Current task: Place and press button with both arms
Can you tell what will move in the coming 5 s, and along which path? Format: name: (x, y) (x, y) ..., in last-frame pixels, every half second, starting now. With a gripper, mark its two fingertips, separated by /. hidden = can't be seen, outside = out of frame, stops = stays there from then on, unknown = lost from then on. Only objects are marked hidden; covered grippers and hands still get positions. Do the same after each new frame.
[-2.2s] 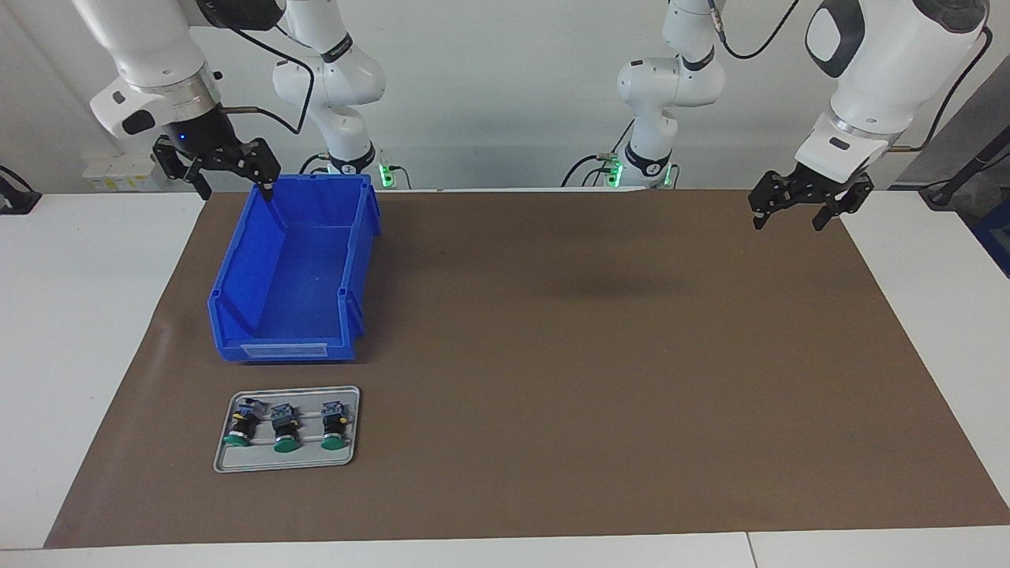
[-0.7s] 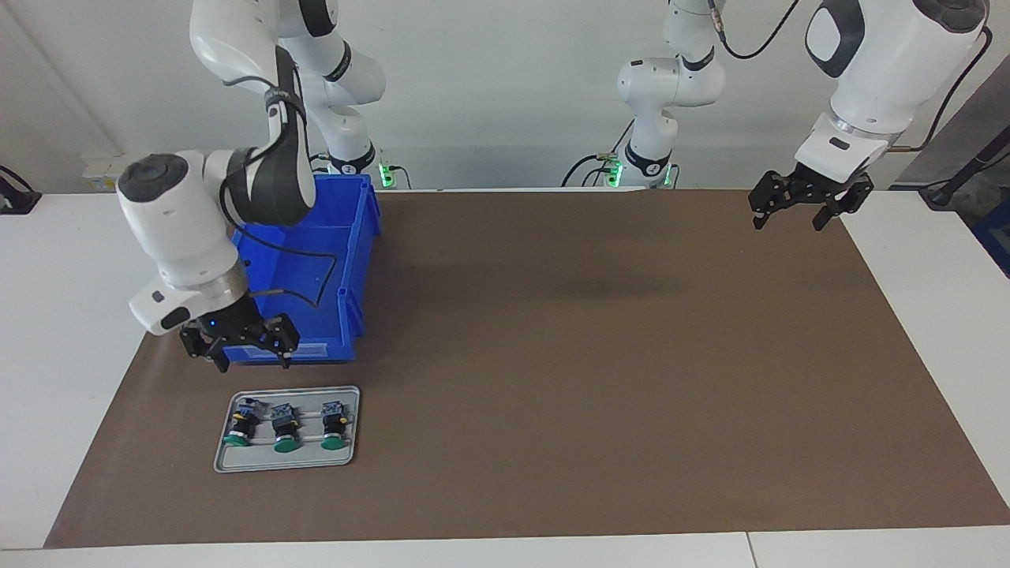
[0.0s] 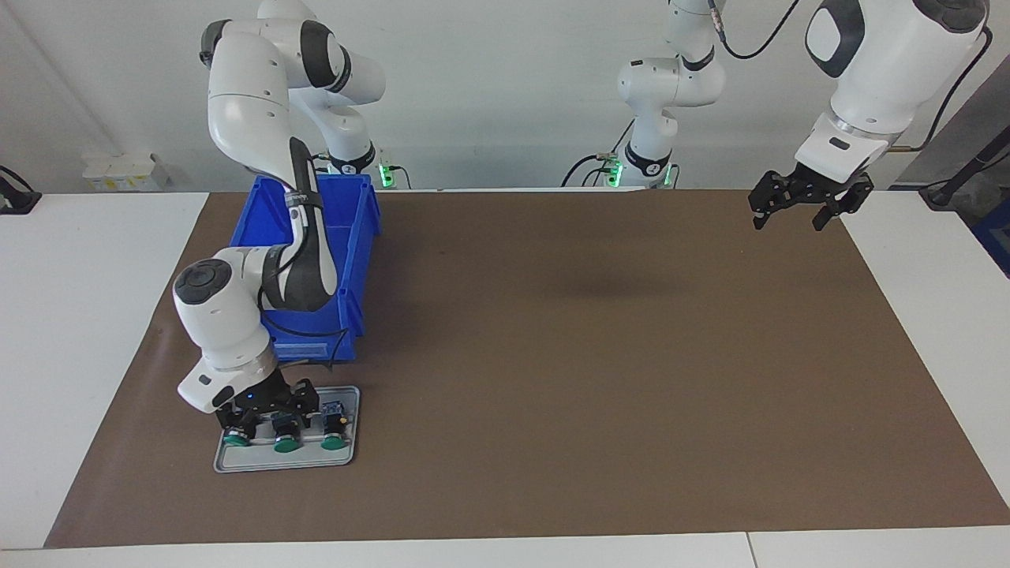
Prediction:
green-capped push button: (286, 428) (285, 428) (278, 430) (299, 416) (416, 364) (530, 314) stops
robot's left gripper: (762, 224)/(818, 224) (762, 224)/(818, 224) (762, 224)/(818, 224) (762, 224)/(818, 224) (762, 224)/(818, 224) (762, 224)/(818, 224) (762, 224)/(818, 224) (744, 224)/(801, 226) (669, 237)/(725, 248) (605, 226)/(654, 248) (554, 240)/(587, 271)
robot's right gripper: (254, 434)/(305, 424) (268, 430)/(308, 423) (271, 425)/(293, 426) (313, 389)/(324, 404) (468, 326)/(473, 344) (531, 312)/(535, 328) (533, 317)/(536, 332) (515, 314)/(523, 346) (417, 303)/(436, 338) (274, 285)/(314, 308) (201, 240)/(249, 257)

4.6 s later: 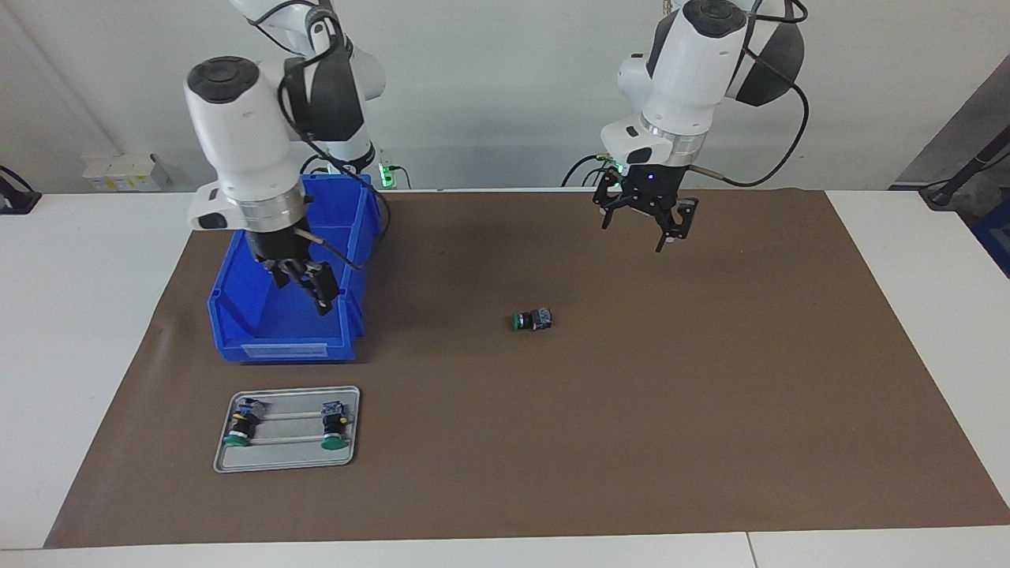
green-capped push button: (532, 320) (532, 320) (532, 320) (532, 320) (532, 320) (532, 320) (532, 320) (532, 319) (540, 325) (552, 332) (560, 327)
robot's left gripper: (598, 224)/(643, 250) (545, 244)/(575, 276) (524, 258)/(542, 288) (508, 283)/(522, 311) (506, 298)/(520, 326) (507, 305)/(520, 331) (508, 309)/(520, 331) (510, 314)/(517, 328) (518, 321)/(526, 335) (537, 333)/(547, 349) (542, 322)/(552, 339)
robot's right gripper: (251, 282)/(294, 303) (197, 225)/(246, 241) (187, 197)/(239, 210) (191, 200)/(249, 205) (193, 199)/(250, 204) (196, 199)/(254, 204) stops

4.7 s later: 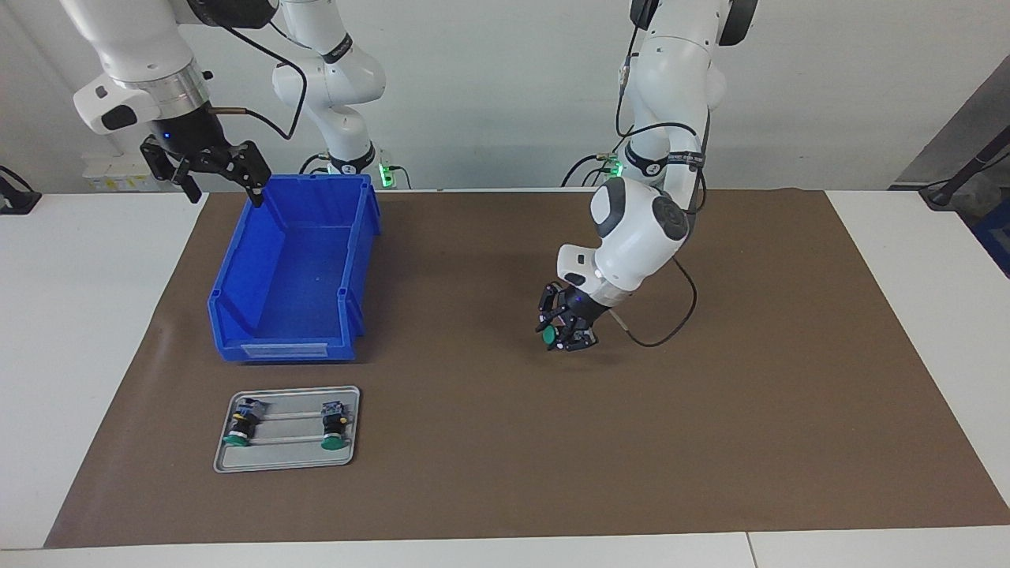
green-capped push button: (557, 336) (562, 318) (567, 300) (565, 287) (553, 280) (541, 276) (543, 283) (545, 287) stops
robot's left gripper: (541, 329)/(551, 345) (541, 313)/(550, 330) (541, 301)/(550, 317) (563, 277)/(570, 293) (549, 268)/(556, 285) (529, 266)/(535, 283) (531, 273)/(537, 289) (532, 276)/(538, 292) (533, 275)/(541, 295) (538, 268)/(553, 304) (538, 265)/(551, 306)

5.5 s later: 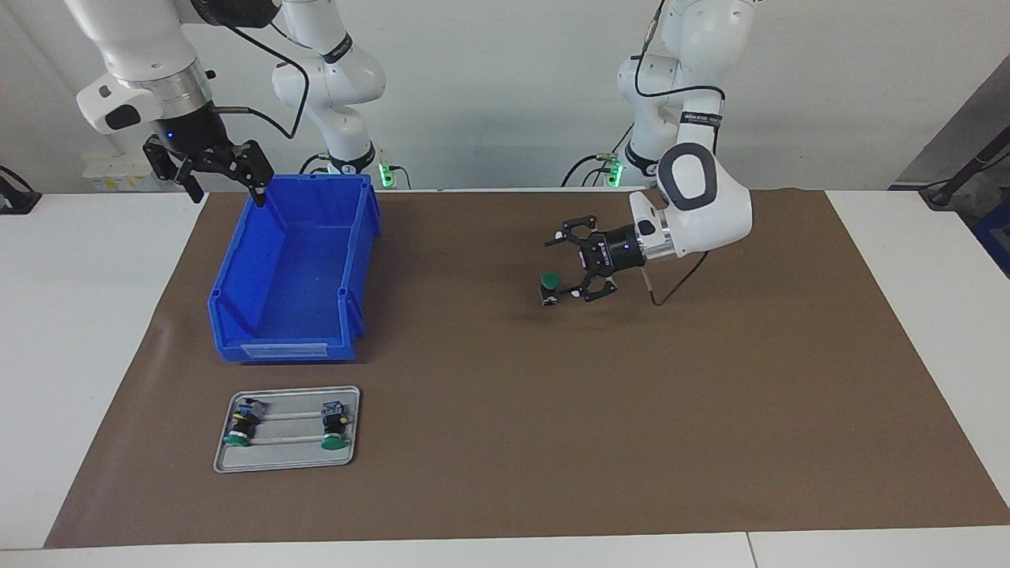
robot's left gripper: (547, 247)/(561, 291) (573, 228)/(597, 268) (575, 219)/(613, 246) (560, 226)/(602, 240) (551, 246)/(568, 249) (554, 268)/(554, 268) (552, 282)/(553, 282) (556, 285)/(556, 285) (557, 287)/(557, 287) (557, 285)/(557, 285) (605, 280)/(606, 280)
robot's right gripper: (201, 199)/(259, 202) (201, 199)/(259, 202) (201, 199)/(259, 202) (201, 198)/(259, 202) (201, 198)/(259, 202) (201, 198)/(259, 202) (201, 198)/(259, 202) (201, 199)/(259, 202) (201, 199)/(259, 202) (201, 199)/(260, 202) (223, 200)/(282, 201)

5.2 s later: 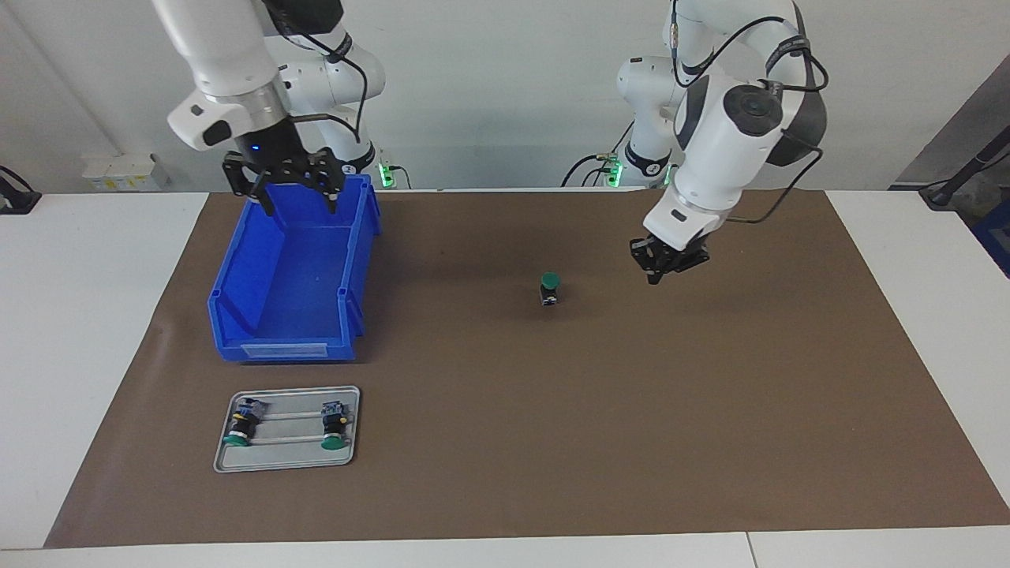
green-capped push button: (549, 289) (549, 289) (549, 289) (549, 289) (549, 289) (549, 289) (465, 290) (322, 286) (264, 283) (294, 301) (299, 306)
robot's left gripper: (652, 280)/(653, 280) (732, 254)/(745, 253) (730, 219)/(753, 219) (728, 219)/(782, 217) (732, 223)/(786, 224) (737, 226)/(793, 226) stops
robot's right gripper: (273, 212)/(331, 210) (451, 259)/(502, 255) (537, 282)/(581, 276) (535, 304)/(575, 296) (535, 303)/(566, 297) (542, 302)/(557, 299) (497, 302)/(515, 300) (315, 298)/(336, 296) (274, 296)/(293, 293) (292, 313)/(309, 311) (290, 320)/(315, 316)

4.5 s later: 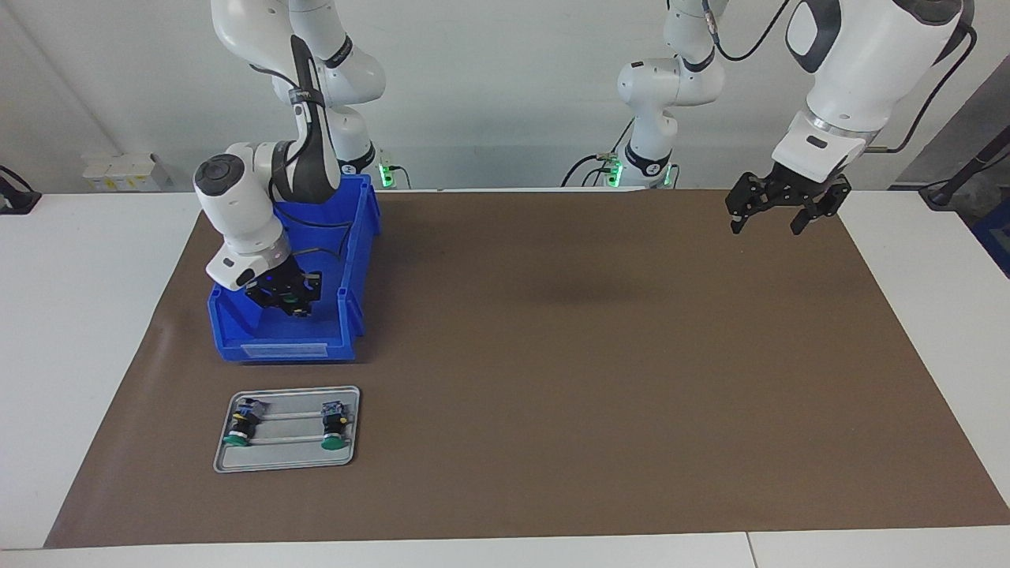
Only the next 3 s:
robot's right gripper: (292, 314)/(309, 312) (289, 320)/(315, 316) (246, 304)/(296, 302) (204, 229)/(260, 230) (187, 187)/(241, 192) (193, 189)/(248, 193) (192, 203)/(250, 205)

